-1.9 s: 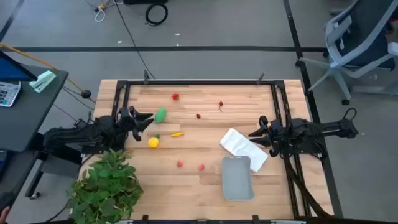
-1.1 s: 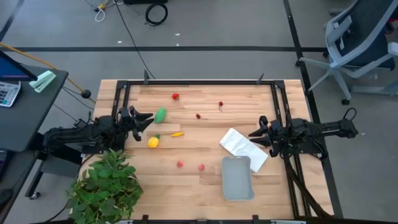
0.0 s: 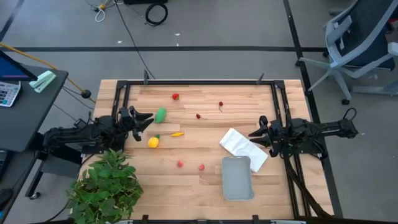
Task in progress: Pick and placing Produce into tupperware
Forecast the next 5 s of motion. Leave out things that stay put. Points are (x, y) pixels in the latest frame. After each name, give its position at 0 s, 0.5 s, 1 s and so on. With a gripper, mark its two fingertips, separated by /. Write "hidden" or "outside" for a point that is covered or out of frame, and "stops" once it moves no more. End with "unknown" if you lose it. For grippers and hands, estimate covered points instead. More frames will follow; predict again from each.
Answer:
robot's left gripper: (153, 115)/(154, 119) (147, 105)/(149, 109) (145, 102)/(147, 106) (151, 98)/(153, 102) (149, 94)/(151, 97) stops
robot's right gripper: (250, 140)/(248, 136) (252, 135)/(250, 130) (259, 128)/(258, 123) (248, 119)/(249, 115) (249, 122)/(252, 119) (255, 128)/(258, 125) (255, 130)/(260, 124) (259, 130)/(264, 124) stops

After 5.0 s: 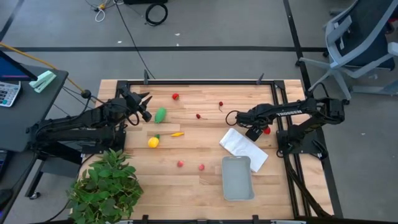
red strawberry: (267, 130) (267, 130) (263, 124) hidden (233, 145) (231, 153) (228, 158) (225, 162) (227, 165) stops
robot's right gripper: (260, 129)/(265, 123) (261, 128)/(263, 126) (258, 119)/(258, 119) (239, 119)/(239, 119) (232, 141)/(232, 141) (231, 150)/(231, 150) (224, 160)/(224, 160) (224, 160)/(224, 159) (224, 159)/(225, 158) (222, 140)/(223, 138) (222, 120)/(223, 119)

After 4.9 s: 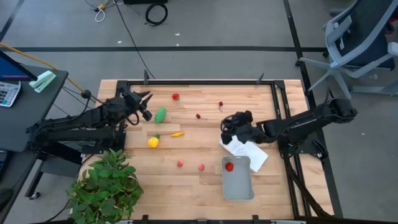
red strawberry: (175, 96) (175, 96) (175, 96) (175, 96) (175, 96) hidden hidden hidden hidden hidden (213, 126)
robot's left gripper: (150, 92)/(152, 94) (156, 96)/(159, 100) (176, 101)/(177, 104) (181, 109)/(181, 111) (177, 94)/(178, 100) (175, 97)/(175, 104) (184, 95)/(184, 102) (179, 97)/(179, 103) (179, 96)/(179, 99) (188, 102)/(188, 103) (214, 118)/(214, 118)
robot's right gripper: (222, 122)/(223, 120) (221, 122)/(222, 121) (222, 121)/(223, 119) (226, 116)/(227, 114) (226, 116)/(227, 114) (225, 116)/(226, 115) (226, 117)/(227, 115) (228, 119)/(229, 118) (228, 122)/(229, 120) (228, 120)/(230, 119) (232, 113)/(233, 111)

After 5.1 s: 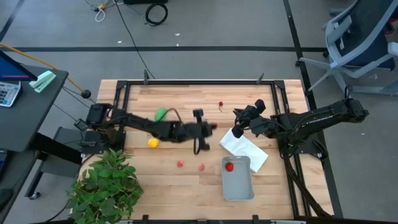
red strawberry: (213, 126) (217, 164) (225, 174) (232, 177) (233, 182) (233, 184) (233, 183) stops
robot's left gripper: (216, 126)/(216, 126) (221, 167)/(221, 167) (227, 174)/(227, 174) (236, 177)/(236, 177) (236, 179)/(235, 180) (238, 172)/(236, 176) (210, 133)/(208, 139) (196, 118)/(195, 123) (201, 115)/(199, 122) (200, 113)/(199, 120) (203, 113)/(202, 120)
robot's right gripper: (233, 111)/(234, 109) (242, 110)/(242, 109) stops

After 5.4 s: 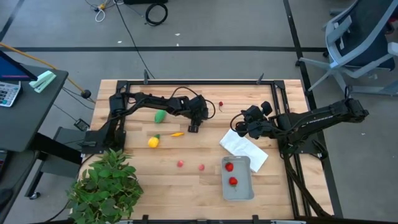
dark red cherry: hidden hidden (224, 146) (230, 163) (230, 170) (231, 171) (231, 172) (227, 177) (225, 179) stops
robot's left gripper: (203, 117)/(202, 122) (213, 123)/(213, 123) (224, 141)/(224, 141) (235, 170)/(235, 170) (232, 168)/(232, 168) (232, 170)/(232, 170) (233, 172)/(233, 172) (234, 167)/(232, 171) (227, 120)/(227, 128) (216, 96)/(217, 102) (222, 89)/(223, 94)

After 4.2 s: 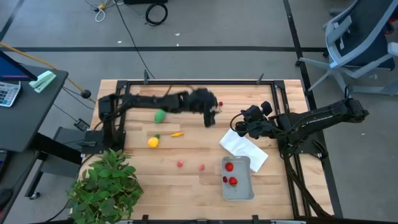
robot's left gripper: (218, 105)/(220, 112) (216, 94)/(217, 99) (225, 89)/(226, 94) (221, 97)/(222, 101) (223, 92)/(226, 94) (229, 104)/(230, 107) (206, 92)/(208, 95) (178, 68)/(179, 72) (167, 57)/(168, 61) stops
robot's right gripper: (241, 111)/(241, 111) (241, 111)/(241, 111) (243, 107)/(243, 107) (243, 106)/(244, 106) (243, 106)/(244, 106) (243, 106)/(244, 106) (240, 114)/(244, 111) (233, 111)/(239, 108) (221, 107)/(226, 105) (219, 104)/(223, 102) (219, 105)/(223, 102)

